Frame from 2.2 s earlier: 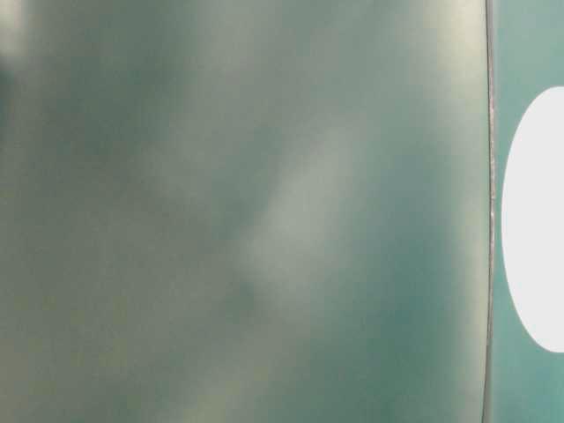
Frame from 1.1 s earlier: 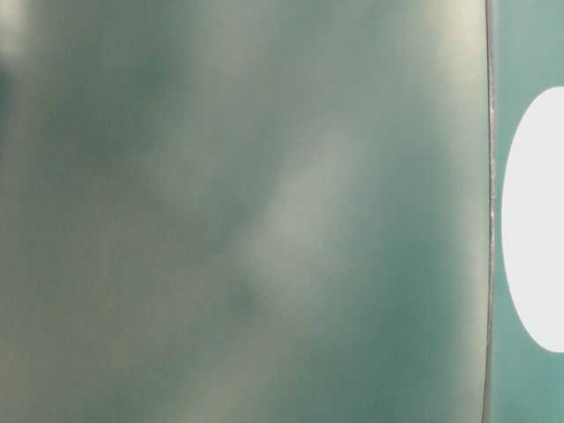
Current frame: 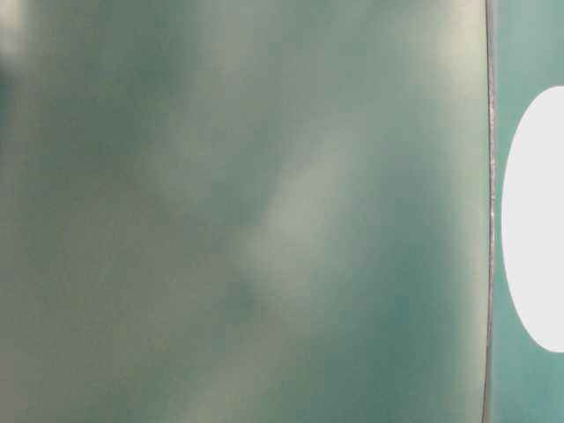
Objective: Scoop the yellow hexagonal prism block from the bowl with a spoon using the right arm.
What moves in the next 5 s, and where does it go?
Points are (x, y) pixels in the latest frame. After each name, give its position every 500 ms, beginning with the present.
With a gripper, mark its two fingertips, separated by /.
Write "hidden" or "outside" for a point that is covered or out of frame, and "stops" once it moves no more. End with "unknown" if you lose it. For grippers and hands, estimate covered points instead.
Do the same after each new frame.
red plastic spoon: hidden hidden hidden hidden hidden hidden (545, 22) (471, 41) (426, 79) (445, 96) (453, 114)
robot's right gripper: outside outside outside outside outside outside outside outside (343, 15)/(354, 29) (384, 76)/(389, 85) (395, 95)/(398, 98)

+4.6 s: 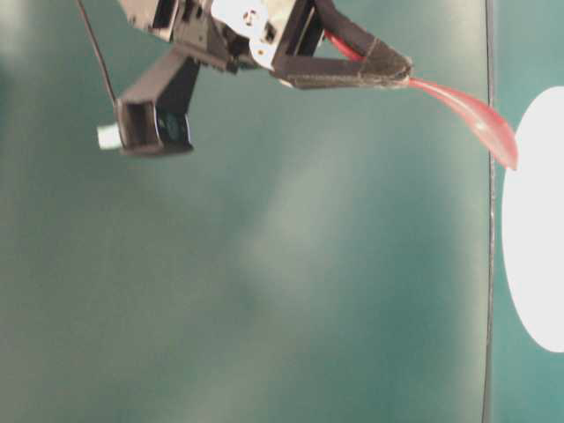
red plastic spoon: (449, 99) (454, 117) (478, 125) (502, 132) (513, 143) (524, 153) (543, 163) (540, 184) (546, 189) (552, 193) (555, 203)
robot's right gripper: (387, 80)/(390, 89) (392, 99)/(396, 102) (404, 106)/(407, 110) (449, 122)/(447, 125) (480, 129)/(474, 133) (500, 154)/(491, 155) (525, 166)/(513, 165) (528, 191)/(516, 186) (541, 196)/(528, 189) (554, 198)/(542, 189) (559, 198)/(547, 188)

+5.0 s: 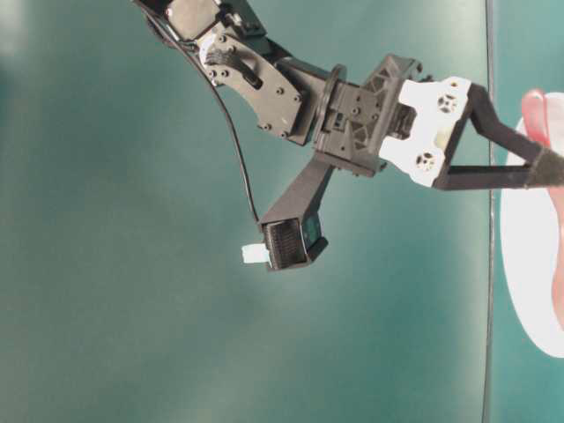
red plastic spoon: (555, 203) (553, 218) (518, 235) (455, 195) (449, 120) (485, 47) hidden hidden hidden hidden hidden
robot's right gripper: (559, 198)/(547, 188) (556, 198)/(547, 190) (546, 197)/(536, 190) (442, 155)/(438, 155) (396, 49)/(400, 53) outside outside outside outside outside outside

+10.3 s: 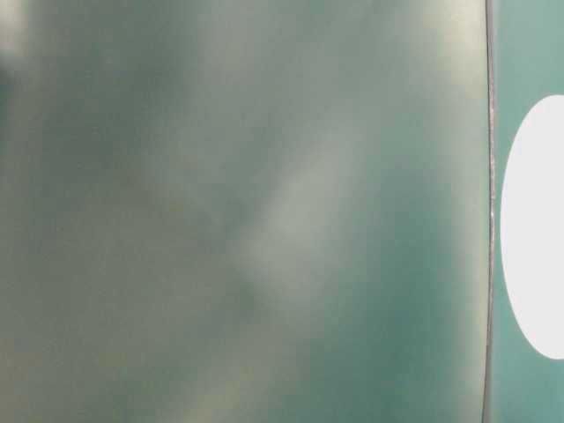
red plastic spoon: hidden (529, 29) (492, 40) (487, 64) (484, 82) (482, 95) (480, 102) (487, 110) (505, 120) (522, 129) (532, 156)
robot's right gripper: outside outside outside (407, 25)/(407, 38) (403, 73)/(409, 82) (413, 94)/(415, 101) (413, 93)/(415, 101) (416, 110)/(418, 116) (460, 113)/(457, 120) (492, 136)/(486, 140) (509, 174)/(500, 174)

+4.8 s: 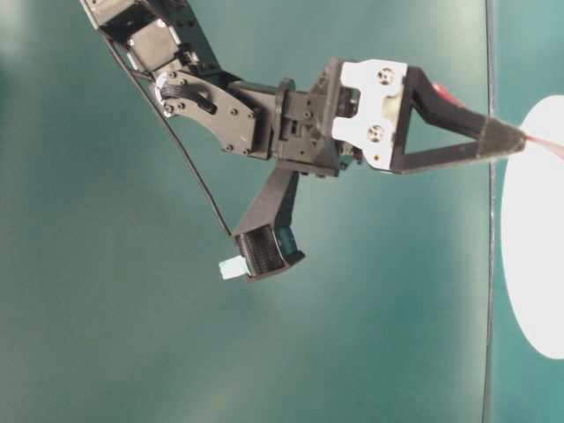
red plastic spoon: (533, 141) (532, 177) (538, 186) (548, 182) (553, 180) (553, 182) (540, 193) (499, 213) (448, 224) (406, 214) (398, 211)
yellow hexagonal block: hidden hidden hidden hidden hidden hidden hidden hidden (461, 285) (416, 276) (409, 273)
robot's right gripper: (510, 157)/(501, 159) (506, 200)/(496, 196) (523, 209)/(511, 204) (542, 212)/(529, 205) (547, 213)/(533, 206) (547, 215)/(533, 207) (526, 216)/(514, 209) (474, 219)/(467, 213) (400, 206)/(399, 203) (346, 195)/(351, 193) (347, 193)/(351, 191)

